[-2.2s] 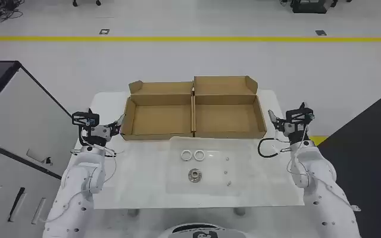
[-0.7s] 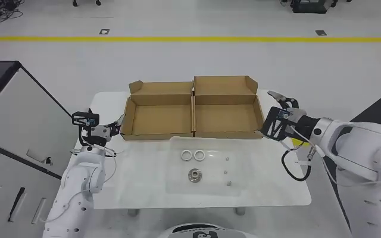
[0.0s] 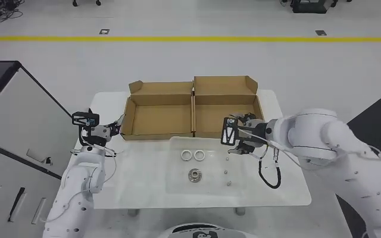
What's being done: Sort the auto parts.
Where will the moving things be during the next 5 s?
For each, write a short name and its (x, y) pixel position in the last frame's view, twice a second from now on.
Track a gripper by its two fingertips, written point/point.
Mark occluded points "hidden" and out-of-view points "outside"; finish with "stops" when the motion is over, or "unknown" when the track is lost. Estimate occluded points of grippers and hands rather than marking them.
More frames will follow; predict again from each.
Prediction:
robot's right gripper: (230, 154)/(236, 112) (231, 169)/(231, 130) (231, 175)/(228, 138) (233, 177)/(231, 140) (235, 187)/(229, 149) (235, 182)/(229, 157) (231, 183)/(227, 164) (233, 186)/(230, 168) (232, 187)/(230, 169) (231, 186)/(230, 171) (231, 185)/(230, 173)

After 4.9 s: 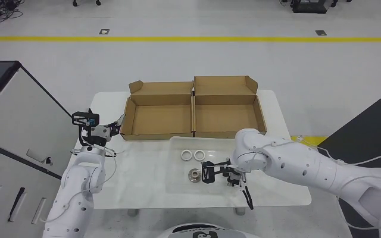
silver hex bolt: (229, 183) (229, 183) (227, 183) (227, 177) (224, 167) (218, 144) (217, 136) (218, 126) (239, 109) (278, 90) (289, 80)
robot's right gripper: (231, 186)/(230, 173) (230, 184)/(230, 175) (228, 180)/(228, 180) (228, 170)/(228, 170) (229, 168)/(229, 167) (222, 136)/(222, 136) (216, 127)/(216, 126) (217, 126)/(217, 126) (238, 100)/(238, 100) (282, 89)/(281, 88) (260, 85)/(259, 85)

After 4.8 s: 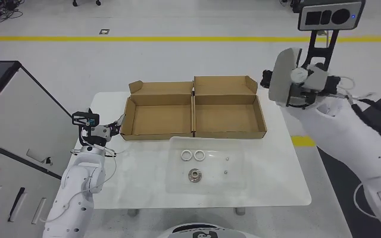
silver hex bolt: (299, 75) (275, 88) (311, 82) (284, 86) (271, 92) (281, 94) (280, 90) (262, 85) (233, 73) (221, 60) (232, 59)
robot's right gripper: (287, 76)/(286, 76) (239, 93)/(238, 93) (298, 82)/(296, 82) (290, 83)/(289, 82) (245, 94)/(244, 94) (281, 92)/(279, 92) (281, 92)/(280, 92) (275, 91)/(274, 91) (234, 71)/(233, 71) (226, 54)/(226, 53) (236, 52)/(236, 52)

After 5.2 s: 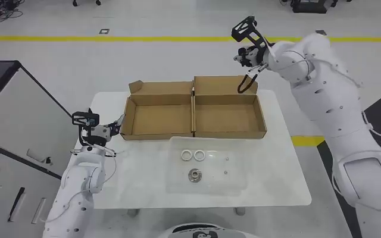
silver hex bolt: (236, 58) (239, 70) hidden hidden hidden hidden hidden hidden hidden hidden (238, 117)
robot's right gripper: (240, 57)/(240, 57) (243, 68)/(243, 68) (246, 81)/(247, 81) (245, 97)/(246, 97) (246, 100)/(246, 100) (246, 103)/(246, 103) (249, 112)/(249, 112) (248, 118)/(248, 118) (243, 119)/(251, 117) (230, 114)/(256, 103) (229, 118)/(251, 97)

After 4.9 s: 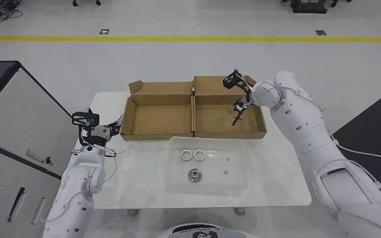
robot's right gripper: (229, 113)/(252, 95) (224, 138)/(239, 109) (227, 157)/(232, 124) (225, 161)/(229, 127) (227, 178)/(226, 142) (227, 180)/(225, 147) (224, 175)/(224, 158) (226, 176)/(226, 161) (225, 176)/(226, 162) (226, 174)/(227, 162) (225, 169)/(225, 168)

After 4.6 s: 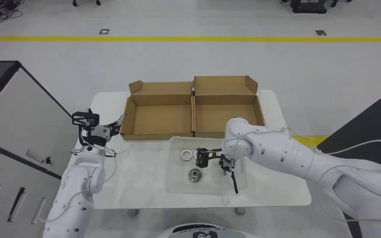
silver socket screw: (226, 173) (223, 167) (220, 161) (219, 156) (220, 144) (220, 126) (216, 116) (215, 115) (220, 114) (246, 107) (292, 100)
robot's right gripper: (226, 174)/(227, 162) (225, 169)/(225, 168) (221, 161)/(221, 160) (219, 151)/(219, 151) (218, 151)/(218, 150) (223, 120)/(223, 120) (214, 112)/(214, 112) (214, 112)/(214, 112) (215, 111)/(214, 111) (235, 102)/(234, 102) (298, 96)/(296, 96)

